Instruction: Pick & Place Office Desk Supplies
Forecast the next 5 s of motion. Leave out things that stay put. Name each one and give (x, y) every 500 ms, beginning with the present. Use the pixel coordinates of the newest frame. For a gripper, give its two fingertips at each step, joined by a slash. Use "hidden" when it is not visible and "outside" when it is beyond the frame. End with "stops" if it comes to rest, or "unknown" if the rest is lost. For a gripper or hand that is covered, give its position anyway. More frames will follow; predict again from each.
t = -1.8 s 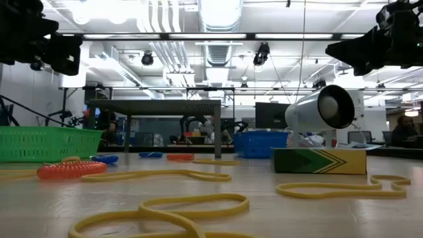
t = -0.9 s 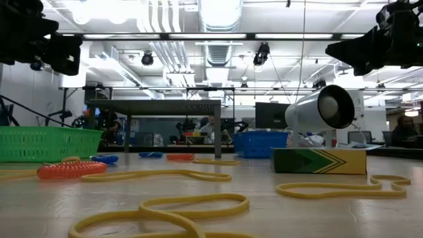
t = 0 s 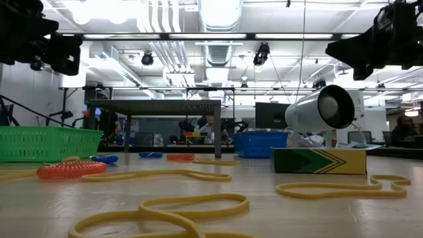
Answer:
robot's right gripper: (327, 48)/(325, 52) (332, 48)/(328, 51) (327, 63)/(324, 66) (309, 48)/(307, 50) (274, 45)/(273, 47) (245, 65)/(245, 67) (241, 68)/(240, 70) (242, 79)/(239, 81) (243, 79)/(239, 82) (236, 122)/(232, 120) (237, 143)/(230, 140)

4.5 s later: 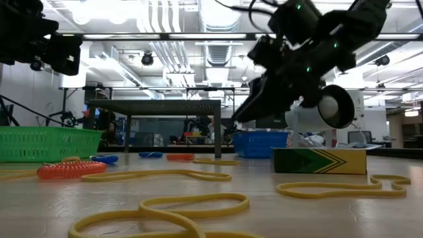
yellow rubber band: (216, 161) (216, 161) (216, 161) (216, 161) (216, 161) (216, 161) (215, 161) (214, 156) (213, 147) (211, 139) (225, 127)
robot's right gripper: (236, 122)/(232, 120) (237, 143)/(230, 140) (236, 137)/(224, 132) (232, 154)/(223, 152) (230, 158)/(222, 155) (234, 162)/(227, 160) (237, 167)/(230, 165) (231, 165)/(229, 165) (227, 162)/(227, 162) (215, 118)/(215, 118) (225, 90)/(225, 90)

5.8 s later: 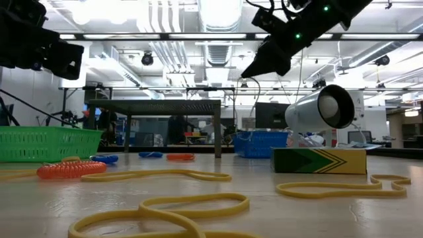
yellow rubber band: (246, 108) (251, 102) (261, 115) (264, 125) (264, 130) (265, 135) hidden hidden hidden hidden hidden
robot's right gripper: (243, 76)/(243, 76) (246, 69)/(246, 69) (251, 85)/(251, 85) (256, 98)/(256, 98) (262, 107)/(262, 107) (260, 121)/(260, 121) (253, 126)/(253, 126) (255, 134)/(255, 134) (257, 140)/(257, 140) (257, 139)/(256, 140) (255, 137)/(253, 139)

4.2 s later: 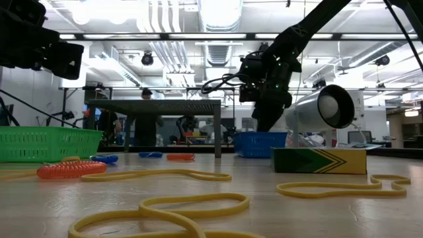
robot's right gripper: (257, 140)/(257, 140) (255, 138)/(254, 140) (253, 127)/(252, 129) (243, 76)/(241, 79) (235, 43)/(232, 47) (241, 35)/(238, 42) (211, 33)/(211, 42) (190, 57)/(195, 66) (198, 89)/(201, 96) (218, 108)/(217, 115) (217, 112)/(217, 116)

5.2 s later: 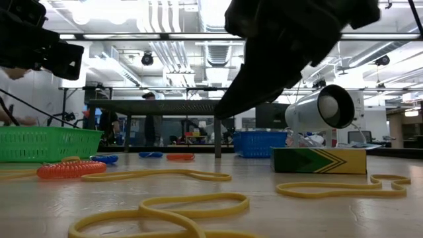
yellow rubber band: (157, 175) (157, 175) (157, 175) (157, 175) (157, 175) (158, 175) (159, 175) (165, 164) (167, 149) (217, 118) (239, 83)
robot's left gripper: (82, 49)/(58, 37) (82, 49)/(58, 37) (83, 54)/(58, 42) (83, 58)/(58, 47) (83, 58)/(58, 47) (83, 58)/(58, 47) (83, 58)/(58, 47) (83, 58)/(58, 47) (83, 58)/(58, 47) (83, 58)/(58, 47) (83, 61)/(58, 51)
robot's right gripper: (218, 111)/(218, 115) (205, 127)/(207, 130) (201, 152)/(203, 152) (210, 174)/(211, 172) (211, 175)/(212, 173) (214, 177)/(215, 176) (215, 177)/(215, 177) (208, 131)/(208, 131) (206, 109)/(206, 109) (230, 64)/(230, 64) (253, 43)/(253, 43)

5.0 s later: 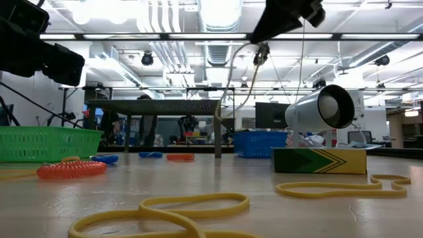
yellow rubber band: (239, 83) (255, 93) (257, 106) (264, 121) (267, 133) (265, 136) (263, 136) hidden hidden hidden hidden
robot's right gripper: (253, 43)/(253, 43) (263, 55)/(263, 55) (264, 74)/(264, 74) (264, 96)/(264, 96) (265, 119)/(265, 119) (259, 116)/(259, 116) (262, 123)/(262, 123) (261, 136)/(261, 136) (256, 138)/(256, 138) (254, 136)/(256, 136) (246, 95)/(248, 96)

